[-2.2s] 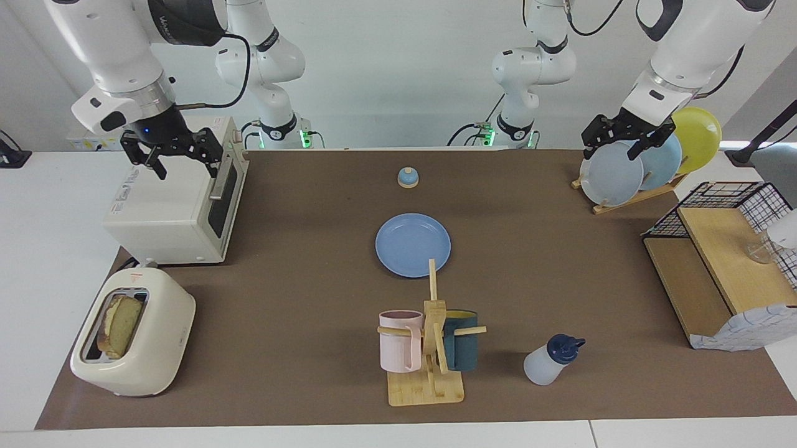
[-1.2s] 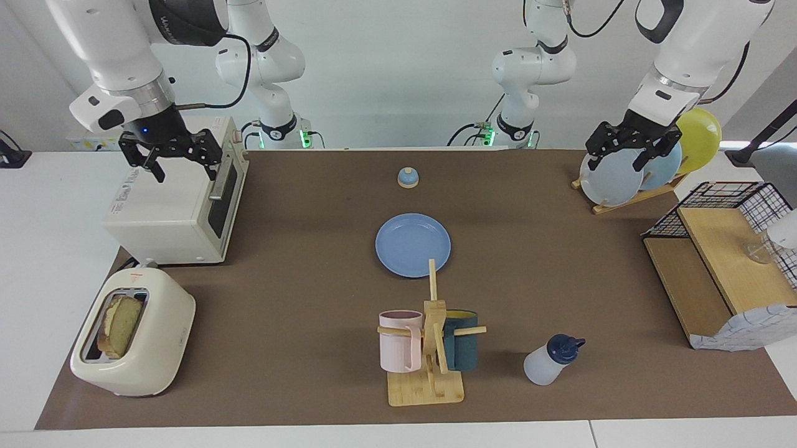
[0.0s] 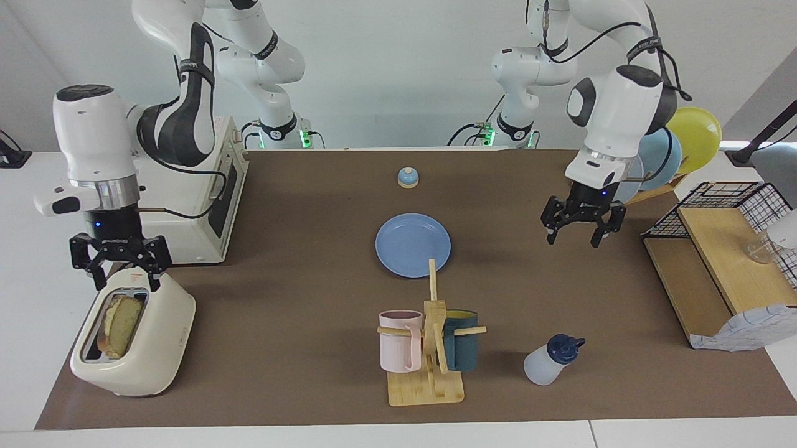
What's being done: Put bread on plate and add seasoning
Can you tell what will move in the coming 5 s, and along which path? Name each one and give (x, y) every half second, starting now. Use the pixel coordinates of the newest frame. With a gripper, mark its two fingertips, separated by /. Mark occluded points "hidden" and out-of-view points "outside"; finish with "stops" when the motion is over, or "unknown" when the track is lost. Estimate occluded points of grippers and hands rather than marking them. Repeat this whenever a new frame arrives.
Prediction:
slice of bread: (121, 327) (121, 327) (112, 321) (142, 287) (227, 243) (314, 230) (394, 221) (430, 229) (427, 231) (417, 234) (408, 241)
seasoning bottle with blue cap: (550, 360) (550, 360) (550, 360) (550, 360) (550, 360) (550, 360) (550, 360) (550, 360) (551, 360) (552, 363) (551, 327)
robot's left gripper: (539, 265)/(579, 267) (509, 300)/(545, 301) (520, 326)/(557, 322) (519, 339)/(555, 334) (525, 345)/(562, 339) (539, 354)/(575, 347) (538, 357)/(574, 350) (537, 362)/(574, 355) (543, 367)/(566, 363) (542, 369)/(560, 366) (557, 333)/(576, 333)
robot's right gripper: (105, 295)/(154, 295) (109, 307)/(135, 306) (113, 305)/(118, 304) (109, 264)/(115, 264) (234, 219)/(238, 218) (359, 195)/(363, 194) (415, 198)/(418, 197) (427, 211)/(430, 211) (420, 213)/(423, 212) (396, 224)/(399, 223) (385, 227)/(398, 225)

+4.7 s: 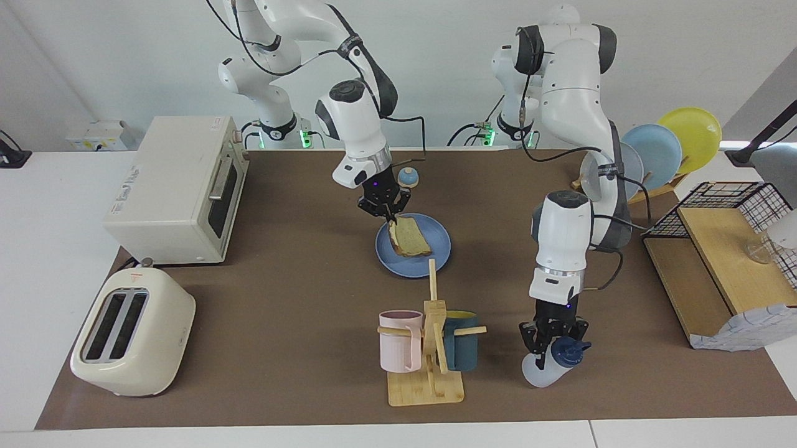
seasoning bottle with blue cap: (552, 362) (550, 305) (530, 224) (504, 173) (486, 160) (479, 156) stops
robot's left gripper: (547, 362)/(564, 360) (551, 305)/(572, 307) (521, 206)/(536, 216) (490, 161)/(500, 173) (479, 153)/(486, 165) stops
robot's right gripper: (392, 225)/(395, 225) (377, 229)/(400, 224) (371, 212)/(408, 205) (400, 181)/(434, 173) (442, 143)/(462, 137) (450, 143)/(470, 137) (445, 141)/(465, 136) (447, 136)/(462, 132) (447, 136)/(461, 132) (449, 135)/(460, 132) (454, 134)/(456, 133)

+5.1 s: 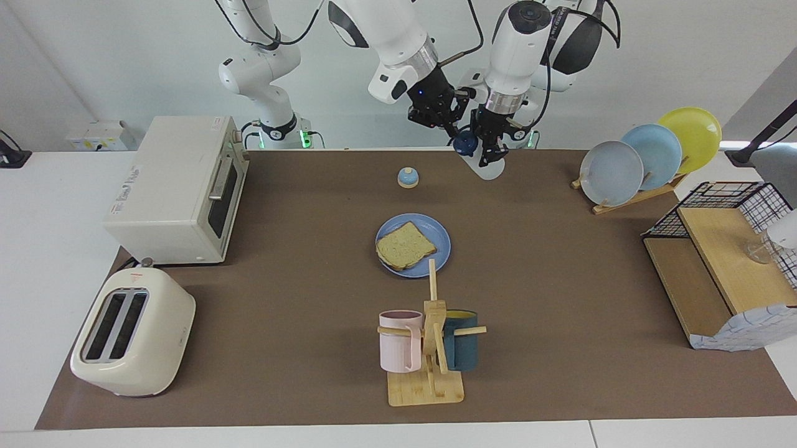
seasoning bottle with blue cap: (481, 156) (481, 156) (481, 156) (487, 158) (497, 171) (482, 188) (466, 204) (463, 209) (460, 226) (459, 232) (458, 236)
robot's left gripper: (477, 153)/(484, 164) (478, 152)/(486, 164) (477, 152)/(484, 164) (479, 153)/(486, 165) (495, 167)/(502, 178) (481, 188)/(487, 198) (465, 207)/(468, 217) (475, 203)/(477, 212) (468, 227)/(467, 235) (473, 236)/(471, 244) (458, 231)/(454, 239)
robot's right gripper: (454, 134)/(456, 133) (455, 134)/(457, 133) (447, 141)/(454, 139) (395, 161)/(431, 157) (282, 173)/(323, 172) (198, 171)/(243, 170) (180, 168)/(225, 167) (177, 168)/(222, 167) (165, 165)/(209, 164) stops

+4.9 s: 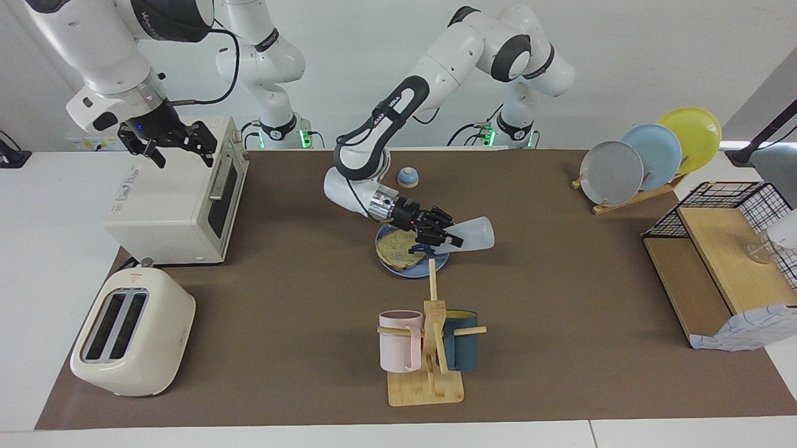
seasoning bottle with blue cap: (458, 236) (456, 233) (449, 229) (465, 215) (512, 203) (552, 218) (567, 266) (556, 299) (545, 319) (539, 329) (535, 329)
robot's left gripper: (466, 235)/(463, 243) (463, 231)/(460, 239) (475, 240)/(473, 249) (457, 217)/(455, 224) (522, 193)/(535, 199) (550, 222)/(571, 226) (562, 269)/(583, 272) (546, 309)/(565, 311) (533, 331)/(551, 333) (532, 333)/(547, 336) (524, 330)/(556, 335)

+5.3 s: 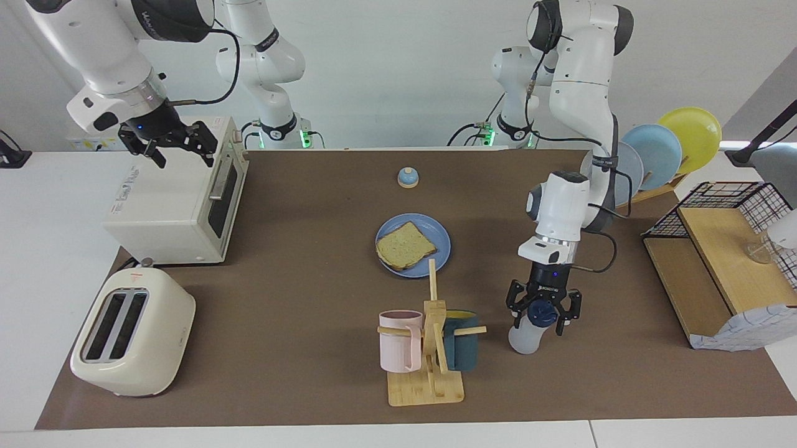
robot's left gripper: (521, 327)/(560, 333) (517, 324)/(556, 330) (503, 284)/(540, 290) (474, 235)/(513, 239) (560, 183)/(605, 187) (613, 164)/(658, 170) (613, 160)/(659, 165) (612, 154)/(657, 157) (606, 158)/(649, 161) (617, 160)/(660, 162) (609, 160)/(652, 163)

